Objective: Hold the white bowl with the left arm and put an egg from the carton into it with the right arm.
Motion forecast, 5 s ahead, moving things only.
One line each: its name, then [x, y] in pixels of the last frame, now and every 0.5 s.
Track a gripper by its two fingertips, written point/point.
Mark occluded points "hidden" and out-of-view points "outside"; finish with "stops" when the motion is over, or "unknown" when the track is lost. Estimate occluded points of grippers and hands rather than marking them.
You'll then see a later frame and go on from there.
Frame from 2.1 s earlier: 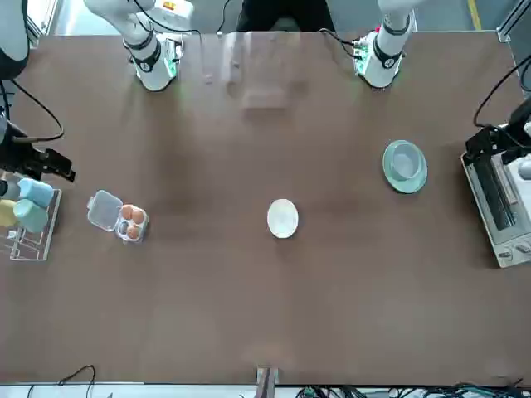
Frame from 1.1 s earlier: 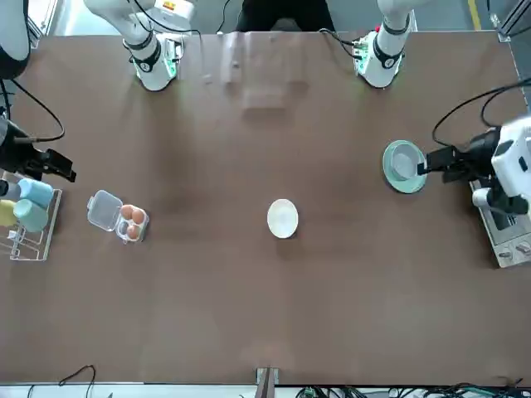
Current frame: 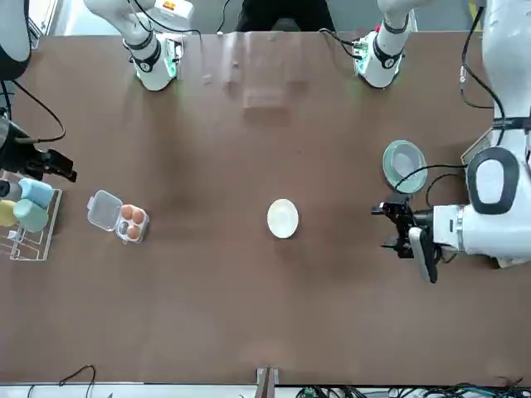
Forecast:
left gripper: [75, 181]/[76, 173] [76, 185]/[78, 177] [82, 203]/[84, 196] [99, 222]/[100, 214] [115, 241]/[116, 233] [129, 249]/[129, 240] [136, 241]/[136, 232] [139, 237]/[138, 227] stops
right gripper: [372, 211]/[382, 245] [343, 204]/[344, 238] [328, 197]/[324, 231] [319, 201]/[315, 234] [310, 204]/[306, 236] [304, 206]/[299, 236] [300, 205]/[293, 236] [296, 204]/[291, 237] stops

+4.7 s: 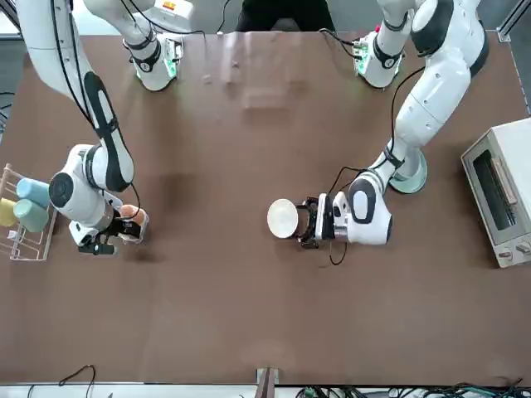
brown egg: [133, 232] [133, 232] [133, 232] [133, 232] [133, 232] [131, 231] [139, 233] [147, 234] [158, 235] [173, 233] [188, 231]
left gripper: [139, 236]/[139, 226] [139, 237]/[139, 226] [138, 237]/[138, 227] [137, 238]/[137, 227] [136, 239]/[136, 227] [134, 239]/[135, 227] [143, 241]/[144, 229] [151, 243]/[152, 230] [162, 244]/[163, 231] [176, 243]/[178, 230] [190, 241]/[192, 229]

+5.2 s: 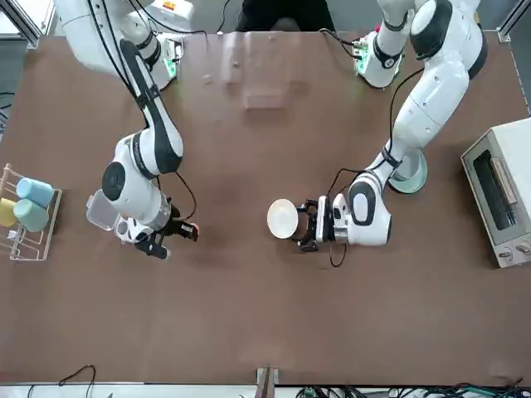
brown egg: [193, 230] [211, 226] [233, 224] [255, 222] [272, 217] [280, 213] [286, 222] [283, 224] [277, 223] stops
left gripper: [195, 240]/[197, 228] [212, 236]/[214, 224] [235, 236]/[236, 223] [256, 231]/[258, 220] [272, 224]/[275, 214] [280, 219]/[283, 208] [285, 218]/[288, 207] [270, 224]/[272, 213] [251, 232]/[251, 221] [203, 217]/[203, 204] [156, 201]/[155, 187]
right gripper: [296, 209]/[291, 240] [297, 210]/[293, 240] [297, 211]/[294, 241] [297, 211]/[294, 241] [297, 211]/[293, 241] [296, 210]/[292, 241] [295, 208]/[289, 239] [299, 211]/[295, 242] [304, 215]/[303, 246] [332, 216]/[334, 250] [359, 217]/[364, 255]

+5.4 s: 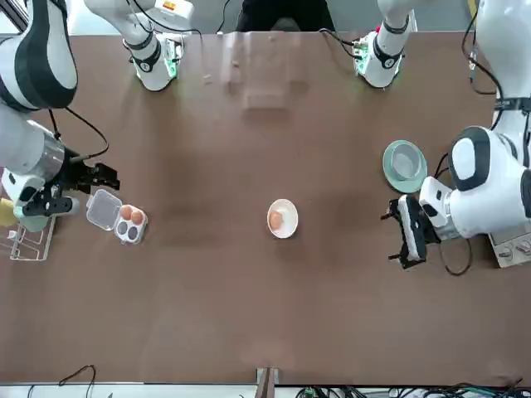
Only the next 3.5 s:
left gripper: [119, 189]/[117, 174] [114, 185]/[113, 171] [110, 181]/[109, 168] [105, 181]/[105, 168] [101, 181]/[102, 170] stops
right gripper: [381, 218]/[389, 258] [403, 214]/[422, 252] [419, 206]/[445, 241] [429, 196]/[455, 221] [442, 187]/[450, 187] [441, 185]/[443, 179] [437, 185]/[437, 177] [433, 185]/[431, 176]

